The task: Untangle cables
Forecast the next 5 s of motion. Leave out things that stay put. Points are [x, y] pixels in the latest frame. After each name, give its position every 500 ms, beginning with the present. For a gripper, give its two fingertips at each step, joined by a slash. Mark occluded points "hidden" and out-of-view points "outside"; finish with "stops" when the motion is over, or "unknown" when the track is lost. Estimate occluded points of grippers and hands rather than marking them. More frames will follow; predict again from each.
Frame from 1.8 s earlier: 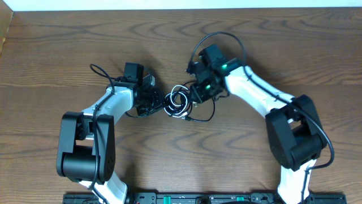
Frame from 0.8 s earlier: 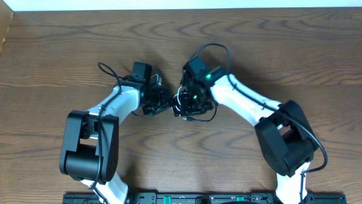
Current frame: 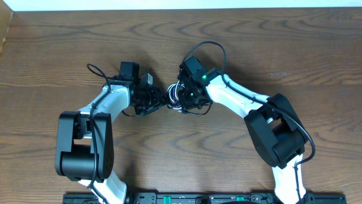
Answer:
white cable: [179, 96] [179, 98] [182, 99] [177, 102] [171, 105] stops
black cable: [184, 100] [185, 101] [187, 102] [183, 103] [177, 106] stops
robot's right gripper: [183, 105]/[186, 105] [189, 101]/[194, 100] [192, 93]/[197, 92] [181, 90]/[184, 89] [174, 95]/[181, 92] [174, 100]/[180, 98] [169, 110]/[178, 110] [173, 109]/[179, 110] [170, 108]/[175, 109] [169, 111]/[173, 112] [169, 113]/[173, 113]

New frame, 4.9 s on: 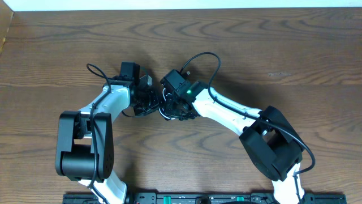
white cable: [171, 105] [171, 105] [174, 105] [177, 106] [178, 106] [178, 106] [178, 106] [177, 105] [176, 102] [174, 98] [173, 95]
black cable: [176, 105] [175, 105] [177, 104] [180, 106] [180, 107] [180, 107] [180, 107] [180, 105] [179, 102] [177, 98] [175, 94]
robot's left gripper: [159, 107]/[165, 104] [159, 107]/[165, 104] [158, 107]/[165, 104] [158, 107]/[164, 104] [158, 108]/[164, 105] [158, 108]/[164, 105] [158, 108]/[164, 105] [158, 108]/[164, 105] [156, 110]/[163, 106] [148, 108]/[159, 102] [149, 109]/[160, 103]
robot's right gripper: [169, 113]/[175, 114] [171, 114]/[171, 114] [171, 101]/[171, 101] [175, 93]/[175, 93] [191, 104]/[195, 102] [187, 117]/[194, 115] [188, 120]/[194, 118] [189, 113]/[190, 113] [188, 112]/[188, 112] [183, 103]/[183, 103] [179, 98]/[179, 98]

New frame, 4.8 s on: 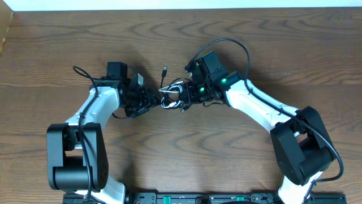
white cable: [173, 95] [173, 95] [175, 99] [175, 101] [177, 106] [176, 109] [176, 113] [177, 116] stops
black cable: [175, 94] [175, 94] [178, 98] [179, 101] [182, 108] [184, 113] [185, 117] stops
robot's left gripper: [149, 108]/[160, 102] [154, 108]/[165, 102] [158, 108]/[166, 105] [158, 108]/[166, 104] [162, 106]/[163, 106] [160, 106]/[160, 105] [146, 107]/[149, 105] [148, 108]/[157, 103] stops
robot's right gripper: [179, 98]/[179, 98] [179, 99]/[179, 99] [186, 106]/[186, 106] [186, 110]/[186, 110] [192, 120]/[192, 120] [197, 126]/[197, 126] [198, 126]/[198, 126] [193, 128]/[198, 126] [186, 115]/[191, 112] [172, 117]/[174, 115] [168, 108]/[172, 105]

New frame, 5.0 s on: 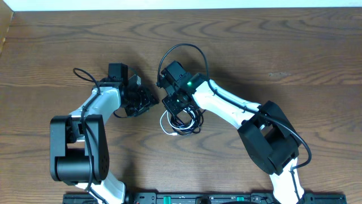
white cable: [177, 116] [178, 117] [183, 107] [186, 101] [188, 101] [188, 102] [189, 101] [186, 102] [180, 99] [175, 95] [175, 95]
black cable: [186, 118] [187, 117] [190, 107] [192, 101] [192, 101] [192, 100] [196, 102] [192, 102] [186, 99] [179, 95] [179, 95]
robot's left gripper: [149, 107]/[157, 102] [149, 107]/[157, 102] [153, 108]/[162, 103] [164, 107]/[174, 103] [175, 105]/[181, 103] [177, 104]/[178, 104] [176, 103]/[177, 103] [170, 102]/[170, 101] [160, 101]/[161, 101] [157, 108]/[163, 104] [157, 102]/[163, 98]
robot's right gripper: [168, 108]/[172, 105] [169, 108]/[169, 108] [173, 96]/[173, 96] [173, 89]/[173, 89] [173, 89]/[173, 89] [173, 89]/[173, 89] [186, 102]/[186, 102] [194, 109]/[195, 109] [188, 104]/[199, 99] [197, 109]/[205, 106] [195, 104]/[200, 102]

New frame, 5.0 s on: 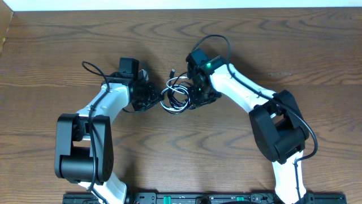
white cable: [175, 95] [176, 95] [176, 95] [177, 95] [180, 96] [182, 98] [202, 102] [208, 104] [205, 104] stops
black cable: [179, 95] [180, 95] [180, 95] [180, 95] [183, 96] [185, 97] [205, 100] [211, 100] [208, 99] stops
robot's left gripper: [157, 102]/[163, 98] [161, 103]/[168, 100] [163, 100]/[170, 97] [165, 100]/[171, 96] [170, 100]/[177, 98] [170, 99]/[177, 96] [170, 99]/[176, 96] [168, 101]/[176, 98] [163, 98]/[171, 95] [160, 97]/[167, 95] [159, 97]/[167, 94]
robot's right gripper: [195, 104]/[200, 102] [197, 103]/[200, 102] [197, 103]/[200, 102] [197, 103]/[200, 102] [197, 103]/[201, 102] [206, 105]/[210, 104] [234, 104]/[240, 102] [236, 99]/[243, 99] [225, 95]/[235, 93] [224, 84]/[230, 82] [225, 81]/[232, 78]

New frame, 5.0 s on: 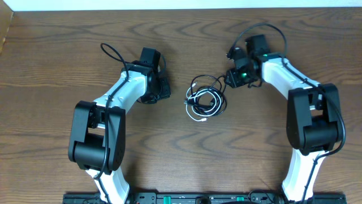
white cable: [203, 104] [204, 102] [204, 100] [200, 94] [203, 87] [215, 84] [216, 84] [214, 83] stops
black cable: [208, 97] [209, 96] [210, 93] [207, 86] [209, 81] [218, 80] [222, 80] [224, 81] [224, 82] [225, 83] [226, 85]
robot's left gripper: [159, 97]/[167, 94] [159, 95]/[167, 93] [157, 94]/[164, 92] [150, 88]/[157, 86] [150, 88]/[157, 85] [150, 88]/[157, 85] [163, 88]/[172, 86] [195, 95]/[205, 102] [205, 86]/[215, 96] [204, 90]/[215, 97] [204, 91]/[208, 93]
robot's right gripper: [225, 81]/[232, 78] [219, 78]/[223, 75] [221, 71]/[221, 71] [212, 50]/[212, 50] [220, 49]/[220, 49] [245, 44]/[245, 44] [249, 59]/[249, 59] [244, 64]/[244, 64] [241, 65]/[241, 65] [242, 70]/[242, 70] [255, 83]/[255, 83]

